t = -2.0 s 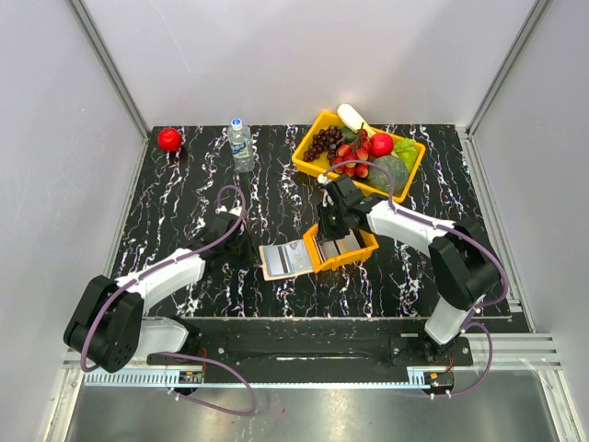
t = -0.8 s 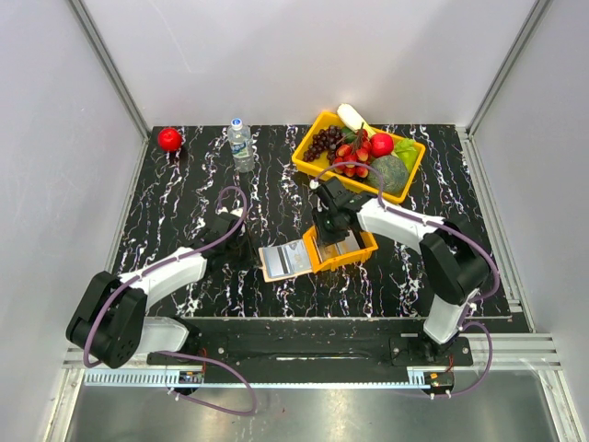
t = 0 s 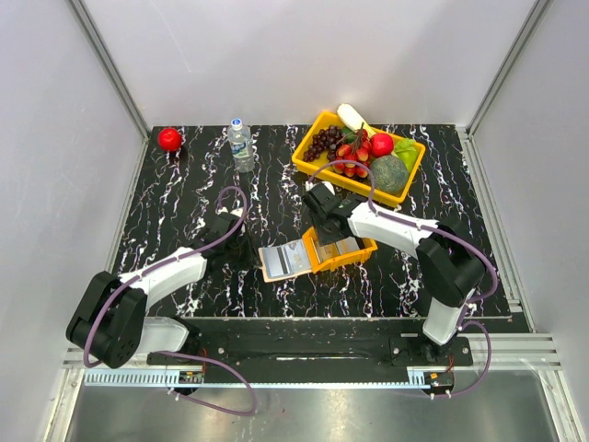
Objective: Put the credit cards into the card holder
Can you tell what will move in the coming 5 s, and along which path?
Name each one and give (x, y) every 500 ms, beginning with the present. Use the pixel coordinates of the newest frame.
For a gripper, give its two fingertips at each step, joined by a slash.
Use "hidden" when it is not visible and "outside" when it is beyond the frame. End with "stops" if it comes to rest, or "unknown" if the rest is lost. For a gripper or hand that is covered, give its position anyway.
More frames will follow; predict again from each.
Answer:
robot's right gripper: (325, 241)/(334, 237) (324, 245)/(340, 239) (333, 238)/(333, 238) (330, 239)/(330, 239) (325, 243)/(325, 243) (328, 243)/(338, 240) (325, 247)/(331, 245) (325, 239)/(333, 238) (326, 245)/(334, 244) (325, 247)/(330, 246) (316, 244)/(320, 244)

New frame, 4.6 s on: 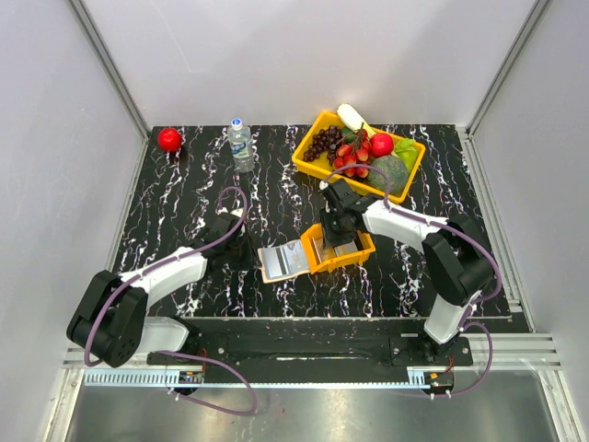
robot's right gripper: (325, 247)/(330, 246) (314, 244)/(318, 244) (313, 244)/(317, 243) (311, 249)/(317, 248) (311, 250)/(315, 249) (311, 250)/(314, 250) (311, 250)/(314, 250) (311, 250)/(314, 249) (310, 249)/(314, 248) (311, 249)/(313, 248) (316, 247)/(316, 247)

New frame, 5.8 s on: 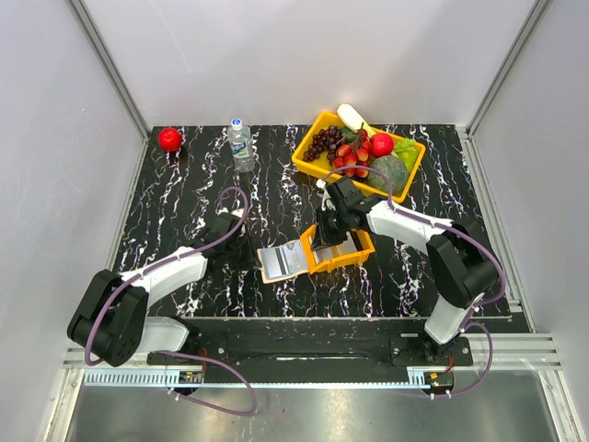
gold credit card: (331, 248) (331, 248) (331, 248) (331, 248) (331, 248) (330, 248) (328, 248) (328, 248) (328, 247) (328, 226) (304, 243)
robot's right gripper: (313, 249)/(313, 249) (311, 248)/(311, 248) (311, 248)/(311, 248) (311, 248)/(311, 248) (311, 247)/(311, 247) (313, 244)/(313, 244) (323, 244)/(323, 244) (324, 247)/(324, 247) (322, 250)/(322, 250) (332, 223)/(332, 223) (307, 243)/(307, 243)

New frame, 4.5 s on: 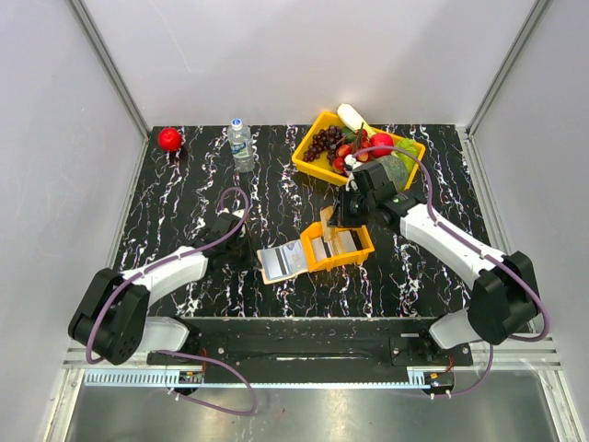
gold credit card: (329, 225) (302, 244) (297, 247) (289, 248) (284, 246) (282, 246) (281, 246) (279, 249) stops
robot's left gripper: (261, 266)/(261, 266) (264, 260)/(264, 260) (270, 256)/(270, 256) stops
robot's right gripper: (329, 223)/(329, 223) (304, 248)/(304, 248) (298, 252)/(298, 252) (292, 246)/(292, 246) (285, 246)/(285, 246) (284, 246)/(284, 246) (282, 246)/(282, 246) stops

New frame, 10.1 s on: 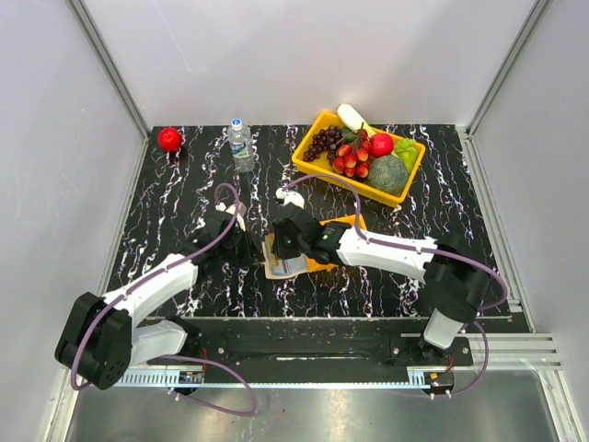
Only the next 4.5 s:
gold credit card: (272, 250) (275, 251) (277, 251) (277, 250) (280, 252) hidden hidden (293, 253) (289, 255) (287, 258)
robot's left gripper: (264, 259)/(264, 259) (264, 259)/(264, 259) (263, 259)/(263, 259) (263, 258)/(263, 258) (263, 258)/(263, 258) (263, 258)/(263, 258) (263, 259)/(263, 259) (260, 260)/(260, 260) (251, 268)/(251, 268) (250, 271)/(250, 271)
robot's right gripper: (274, 250)/(274, 250) (276, 252)/(276, 252) (278, 251)/(278, 251) (278, 250)/(278, 250) (281, 252)/(281, 252) (274, 253)/(274, 253) (278, 253)/(278, 253) (292, 250)/(292, 250) (289, 259)/(289, 259) (288, 259)/(288, 259)

